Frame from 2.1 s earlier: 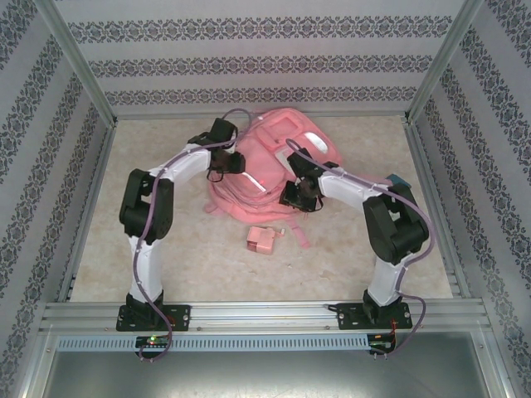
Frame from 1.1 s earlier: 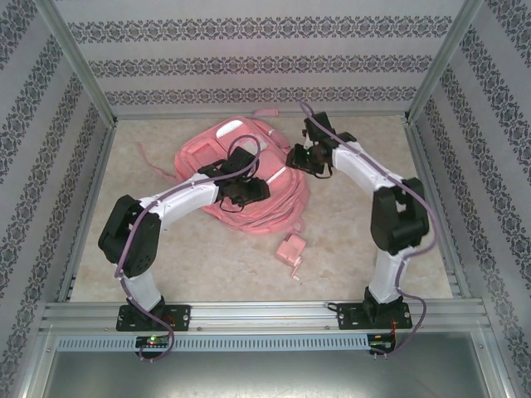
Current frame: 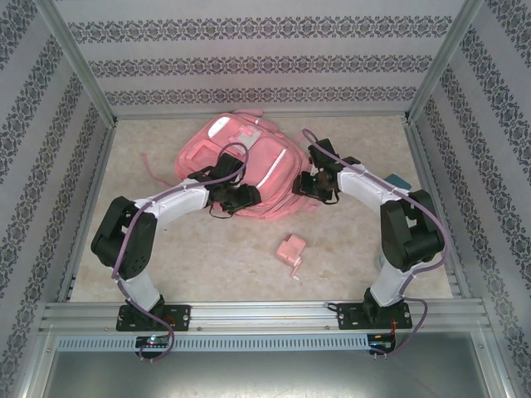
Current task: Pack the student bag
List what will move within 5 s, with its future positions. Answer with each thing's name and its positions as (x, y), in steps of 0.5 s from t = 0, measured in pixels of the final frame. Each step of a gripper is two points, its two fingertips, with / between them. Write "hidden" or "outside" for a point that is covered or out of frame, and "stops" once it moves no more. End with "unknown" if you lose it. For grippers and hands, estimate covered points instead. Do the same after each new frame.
pink crank pencil sharpener: (291, 250) (290, 251) (290, 252) (306, 246) (322, 240) (330, 239) (332, 242) (334, 244) (333, 243) (317, 211) (290, 187)
robot's left gripper: (244, 206)/(257, 202) (231, 188)/(258, 181) (220, 185)/(249, 181) (218, 190)/(247, 186) (238, 194)/(257, 193) (281, 197)/(293, 202) (285, 189)/(295, 195) (272, 174)/(282, 181) (275, 184)/(275, 184) (264, 154)/(265, 154) (256, 146)/(257, 146)
robot's right gripper: (296, 192)/(309, 195) (290, 224)/(320, 229) (282, 242)/(311, 250) (280, 243)/(300, 249) (302, 232)/(320, 237) (327, 226)/(344, 234) (328, 232)/(345, 241) (327, 232)/(344, 241) (326, 232)/(343, 240) (313, 205)/(329, 213) (284, 172)/(298, 180)

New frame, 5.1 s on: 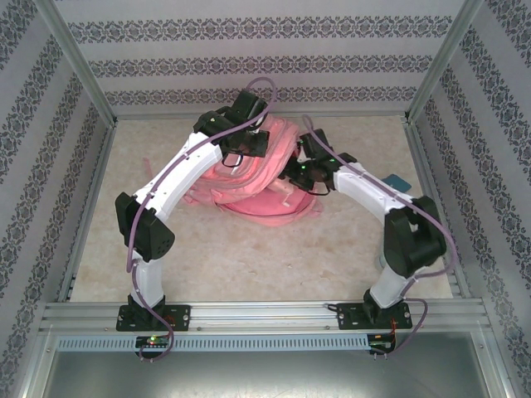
pink crank pencil sharpener: (284, 183) (265, 187) hidden hidden hidden hidden hidden hidden hidden hidden hidden
teal wallet: (392, 188) (392, 188) hidden hidden hidden (392, 188) (388, 188) (365, 192) (338, 203) (335, 208) (335, 200)
robot's right gripper: (274, 173)/(289, 181) (252, 177)/(265, 186) (246, 174)/(266, 188) (277, 175)/(299, 190) (348, 179)/(370, 198) (387, 171)/(402, 186) (387, 181)/(396, 188) (366, 182)/(374, 187) (324, 200)/(341, 205) (336, 209)/(351, 216) (341, 211)/(342, 211)

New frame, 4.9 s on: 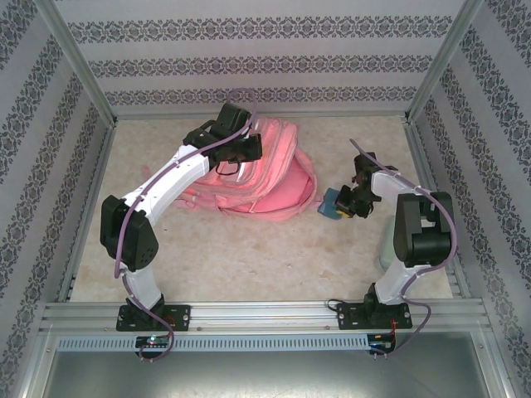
teal wallet: (333, 204) (322, 181) (287, 173) (273, 184) stops
pale green pencil case: (397, 244) (397, 244) (397, 244) (397, 244) (397, 244) (388, 238) (373, 229) (358, 220) (335, 199) (309, 175) (298, 173)
robot's right gripper: (340, 213)/(340, 213) (335, 179)/(336, 180) (284, 188)/(285, 188) (280, 184)/(293, 189) (346, 188)/(371, 204) (388, 224)/(407, 248) (349, 211)/(371, 230) (344, 211)/(367, 229) (341, 214)/(358, 224) (303, 175)/(321, 180) (288, 181)/(305, 182)

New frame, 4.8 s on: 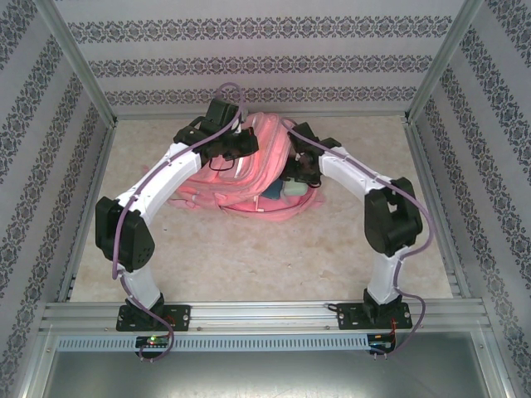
teal wallet: (271, 184) (271, 185) (267, 187) (267, 187) (264, 187) (261, 188) (261, 188) (262, 185) (264, 189) (267, 190) (268, 191)
pale green pencil case: (297, 172) (298, 175) (294, 177) (294, 177) (290, 176) (289, 176) (288, 177) (285, 169) (285, 174) (290, 179) (292, 181)
robot's right gripper: (288, 176)/(305, 178) (289, 183)/(308, 183) (278, 180)/(305, 183) (305, 176)/(320, 178) (302, 181)/(315, 182) (305, 178)/(319, 180) (302, 185)/(313, 186) (316, 169)/(318, 170) (306, 168)/(308, 168) (316, 175)/(325, 178) (310, 174)/(326, 177)

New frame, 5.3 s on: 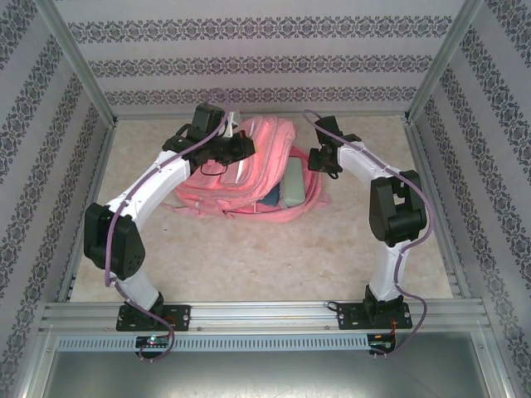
pink backpack: (249, 171) (248, 173) (247, 174) (247, 169) (248, 165) (251, 165) stops
robot's left gripper: (254, 150)/(254, 150) (259, 156)/(265, 154) (212, 162)/(230, 154) (185, 205)/(197, 195) (201, 207)/(210, 197) (212, 210)/(222, 198) (225, 211)/(230, 205) (229, 199)/(229, 199) (228, 199)/(229, 199) (228, 199)/(229, 199) (215, 194)/(216, 194)
robot's right gripper: (316, 165)/(327, 167) (321, 156)/(337, 160) (312, 183)/(330, 186) (287, 201)/(302, 201) (295, 171)/(310, 172) (279, 184)/(294, 181) (266, 197)/(278, 192) (257, 215)/(266, 210) (249, 215)/(257, 211) (250, 210)/(251, 210) (275, 207)/(276, 206)

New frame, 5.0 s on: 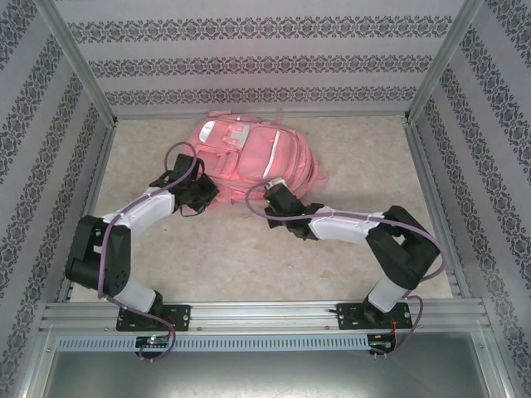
pink backpack: (252, 161) (220, 169) (217, 169) (216, 169) (214, 168) (213, 167) (213, 167) (211, 167) (208, 167) (204, 167) (201, 167)
robot's left gripper: (215, 194)/(215, 194) (175, 197)/(176, 196) (185, 207)/(194, 194) (229, 218)/(238, 206) (236, 213)/(243, 204) (237, 207)/(237, 207) (235, 206)/(235, 206) (234, 205)/(235, 205) (218, 206)/(218, 205) (211, 207)/(211, 207) (211, 208)/(211, 207)
robot's right gripper: (276, 207)/(277, 206) (299, 204)/(300, 204) (278, 208)/(281, 207) (281, 193)/(309, 190) (272, 209)/(286, 204) (269, 207)/(282, 202) (269, 206)/(281, 202) (266, 204)/(270, 202) (283, 197)/(284, 196) (253, 210)/(260, 206) (241, 211)/(248, 207)

